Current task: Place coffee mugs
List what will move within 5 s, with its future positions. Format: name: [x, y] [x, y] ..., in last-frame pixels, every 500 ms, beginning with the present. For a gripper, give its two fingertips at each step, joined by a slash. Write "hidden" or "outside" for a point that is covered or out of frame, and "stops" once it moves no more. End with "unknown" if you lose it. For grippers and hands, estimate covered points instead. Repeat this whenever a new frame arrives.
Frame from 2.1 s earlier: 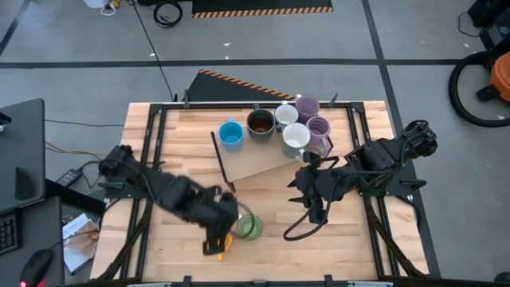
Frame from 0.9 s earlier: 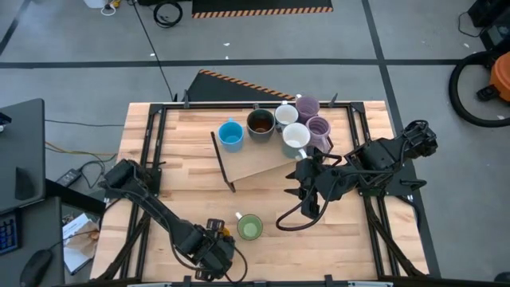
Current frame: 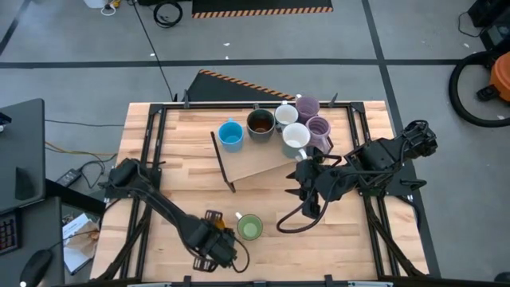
yellow mug: [214, 230] [232, 192] [264, 162] hidden hidden hidden hidden hidden hidden [266, 147] [266, 147]
robot's left gripper: [214, 242]/[214, 243] [231, 209]/[231, 211] [262, 174]/[262, 175] [263, 165]/[263, 167] [259, 166]/[259, 168] [260, 162]/[259, 166] [264, 158]/[264, 164] [270, 156]/[269, 162] [270, 151]/[270, 157] [272, 153]/[271, 162] [270, 148]/[270, 158]
robot's right gripper: [286, 191]/[287, 178] [291, 189]/[292, 176] [300, 180]/[302, 168] [305, 165]/[309, 154] [304, 165]/[308, 153] stops

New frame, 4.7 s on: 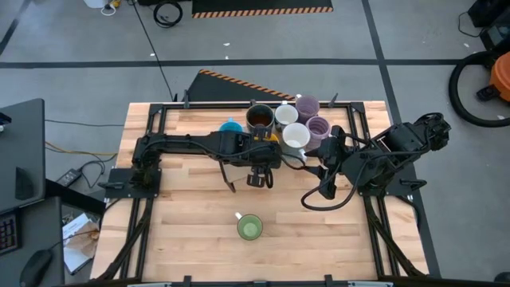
robot's left gripper: [271, 151]/[270, 161] [263, 145]/[263, 156] [252, 161]/[251, 170] [253, 166]/[253, 175] [255, 161]/[256, 170] [259, 157]/[261, 166] [261, 154]/[262, 163] [262, 153]/[264, 163] [259, 190]/[262, 198] [248, 211]/[250, 221] [249, 202]/[247, 212]

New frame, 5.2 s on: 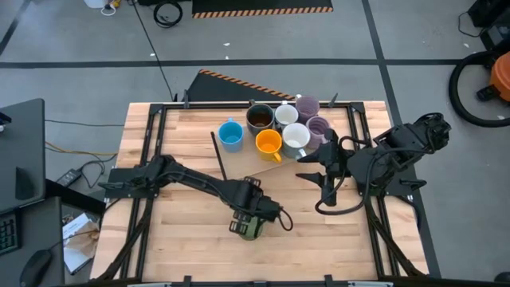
green mug with white handle: [250, 227] [249, 228] [249, 232] [248, 236] [253, 240] [254, 242] [254, 242] [253, 244] [251, 244] [253, 241] [257, 236]
robot's left gripper: [249, 203]/[247, 211] [246, 208]/[243, 213] [242, 217]/[239, 222] [237, 229]/[233, 234] [237, 246]/[234, 252] [243, 263]/[240, 270] [246, 255]/[242, 262] [246, 246]/[239, 255] [249, 253]/[243, 260] [250, 256]/[248, 260] [256, 249]/[256, 250]
robot's right gripper: [296, 175]/[298, 161] [297, 177]/[298, 163] [297, 176]/[298, 163] [297, 177]/[298, 163] [297, 179]/[298, 165] [299, 181]/[300, 168] [296, 180]/[298, 168] [285, 202]/[287, 189] [284, 205]/[286, 192] [285, 206]/[287, 193] [293, 200]/[295, 187]

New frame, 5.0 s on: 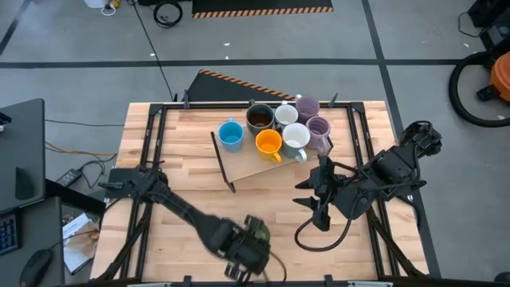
green mug with white handle: [257, 236] hidden hidden hidden hidden hidden [241, 166] [231, 171] [233, 164] [235, 160] [237, 161]
robot's left gripper: [256, 249]/[256, 250] [258, 204]/[258, 205] [247, 186]/[246, 188] [245, 176]/[245, 177] [244, 181]/[244, 182] [243, 182]/[242, 183] [248, 183]/[247, 184] [236, 185]/[236, 186] [239, 175]/[238, 176] stops
robot's right gripper: [293, 200]/[295, 187] [302, 189]/[304, 176] [309, 179]/[312, 167] [305, 181]/[307, 168] [304, 182]/[306, 169] [303, 182]/[305, 169] [303, 182]/[305, 169] [302, 178]/[304, 164] [299, 174]/[301, 161] stops

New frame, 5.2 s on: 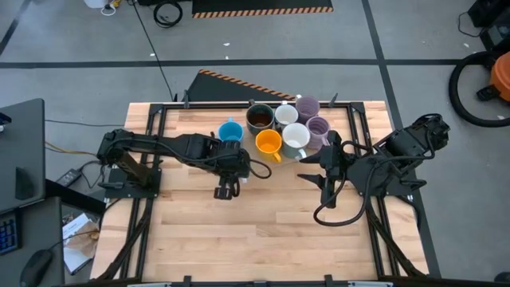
robot's left gripper: [240, 173]/[240, 175] [241, 169]/[240, 174] [242, 164]/[242, 171] [241, 163]/[240, 170] [239, 159]/[240, 166] [242, 169]/[244, 176] [236, 167]/[237, 172] [222, 160]/[224, 164] [208, 153]/[209, 156] [194, 144]/[195, 147] [192, 146]/[192, 148]
robot's right gripper: [298, 175]/[300, 162] [298, 175]/[300, 162] [298, 175]/[300, 162] [298, 175]/[300, 162] [296, 173]/[298, 160] [301, 168]/[303, 155] [312, 158]/[313, 149] [322, 155]/[322, 148] [333, 152]/[333, 146] [351, 140]/[349, 135] [358, 135]/[356, 130]

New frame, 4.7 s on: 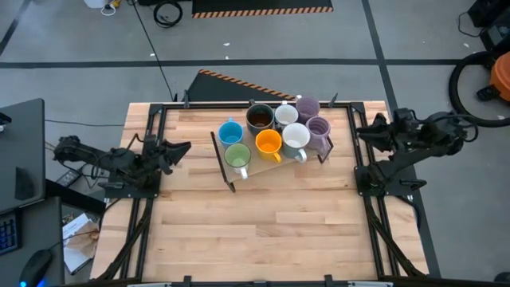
robot's left gripper: [191, 143]/[191, 145] [192, 145]/[192, 148] [192, 145]/[192, 145] [193, 146]/[193, 146] [187, 142]/[187, 142] [193, 151]/[193, 151] [197, 153]/[197, 153] [200, 159]/[200, 160] stops
robot's right gripper: [356, 136]/[354, 131] [358, 135]/[356, 130] [344, 143]/[341, 138] [334, 152]/[330, 148] [337, 153]/[332, 148] stops

